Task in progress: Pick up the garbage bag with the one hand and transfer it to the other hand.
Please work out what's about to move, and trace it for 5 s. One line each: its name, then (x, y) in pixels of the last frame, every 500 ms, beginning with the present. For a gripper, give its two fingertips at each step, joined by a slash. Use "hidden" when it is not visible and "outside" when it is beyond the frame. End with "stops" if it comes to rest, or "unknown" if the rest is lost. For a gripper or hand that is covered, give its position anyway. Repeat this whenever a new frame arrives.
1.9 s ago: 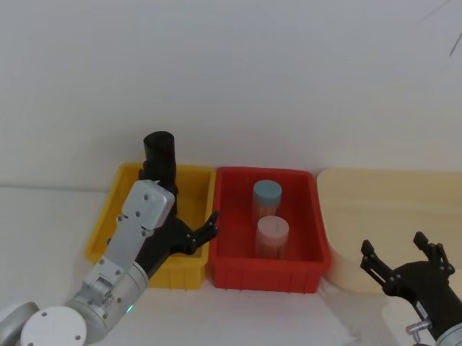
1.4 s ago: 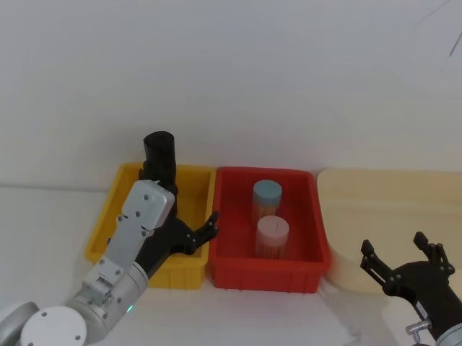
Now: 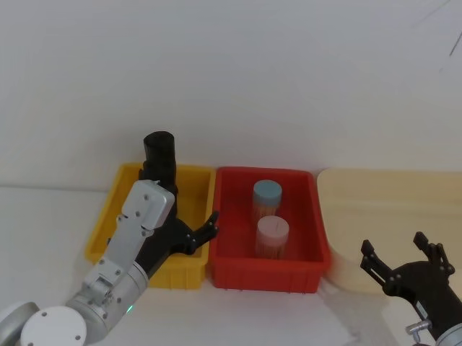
robot's right gripper: (364, 244)/(415, 235) (364, 244)/(415, 235) (364, 244)/(415, 235) (361, 254)/(411, 241) (325, 261)/(371, 238) (290, 261)/(332, 233) (276, 251)/(315, 223) (265, 250)/(302, 220) (263, 242)/(299, 213) (262, 241)/(296, 212) (256, 243)/(289, 214)

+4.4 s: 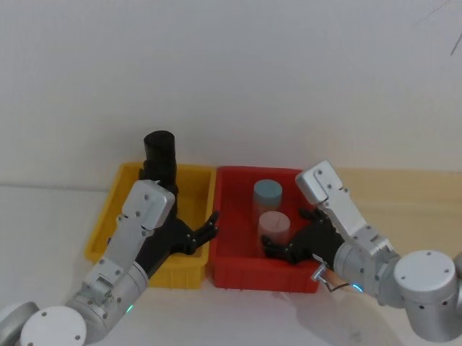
toothpick jar with pink lid: (273, 233) (271, 234) (270, 233) (270, 233) (279, 217) (305, 172) (373, 158) (393, 200) (397, 212) (401, 225) (403, 233)
robot's right gripper: (263, 240)/(298, 212) (257, 243)/(291, 214) (253, 243)/(284, 216) (255, 240)/(279, 219) (257, 232)/(282, 212) (292, 168)/(321, 150) (362, 154)/(395, 140) (378, 195)/(411, 181) (369, 214)/(410, 197) (366, 220)/(410, 201) (369, 221)/(414, 205)

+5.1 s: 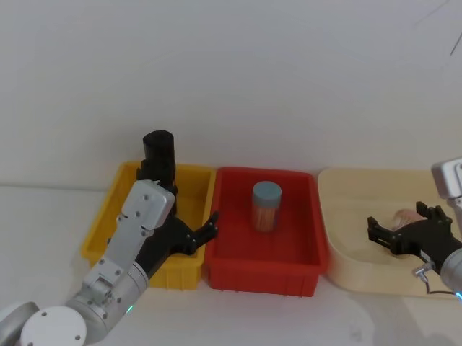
black garbage bag roll: (157, 207) (157, 207) (157, 207) (157, 207) (157, 207) (157, 207) (157, 207) (157, 207) (158, 206) (161, 202) (163, 190)
robot's left gripper: (175, 184)/(218, 211) (181, 195)/(222, 222) (165, 212)/(208, 236) (126, 207)/(175, 228) (105, 197)/(153, 214) (108, 191)/(152, 207) (126, 186)/(165, 204) (146, 187)/(182, 206) (157, 190)/(184, 205) (164, 193)/(181, 203) (168, 177)/(183, 186)

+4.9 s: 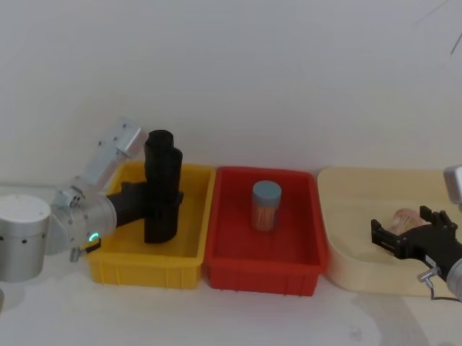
black garbage bag roll: (163, 195) (164, 167) (182, 141) (217, 139) (250, 141) (271, 140) (278, 140) (281, 141) stops
robot's left gripper: (167, 183)/(182, 192) (168, 153)/(184, 162) (185, 129)/(201, 136) (224, 127)/(239, 135) (257, 130)/(272, 138) (278, 128)/(293, 137) (286, 130)/(301, 139) stops
robot's right gripper: (373, 224)/(419, 210) (373, 224)/(419, 210) (373, 224)/(419, 210) (373, 224)/(419, 210) (373, 224)/(419, 210) (373, 224)/(419, 210) (366, 214)/(412, 198) (355, 177)/(402, 160) (331, 160)/(376, 140) (311, 150)/(354, 129) (303, 130)/(346, 108)

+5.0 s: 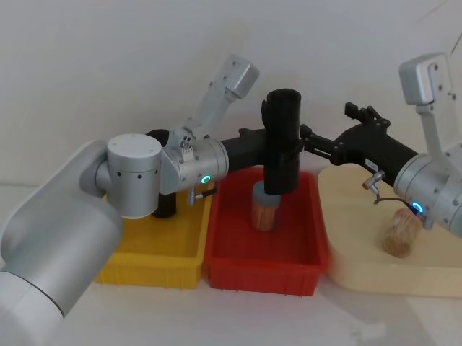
black garbage bag roll: (282, 141) (282, 141) (282, 141) (282, 141) (282, 141) (284, 141) (290, 141) (296, 141) (330, 136) (379, 145) (388, 183)
robot's left gripper: (289, 130)/(304, 139) (289, 130)/(304, 139) (289, 130)/(304, 139) (289, 130)/(304, 139) (289, 130)/(304, 139) (289, 130)/(304, 139) (287, 129)/(307, 141) (280, 125)/(314, 145) stops
robot's right gripper: (303, 130)/(346, 108) (283, 131)/(324, 106) (276, 132)/(315, 107) (267, 128)/(305, 105) (253, 122)/(289, 100) (253, 116)/(277, 100) (255, 114)/(274, 102) (268, 112)/(287, 100) (311, 101)/(332, 91) (365, 101)/(388, 91) (377, 125)/(408, 113)

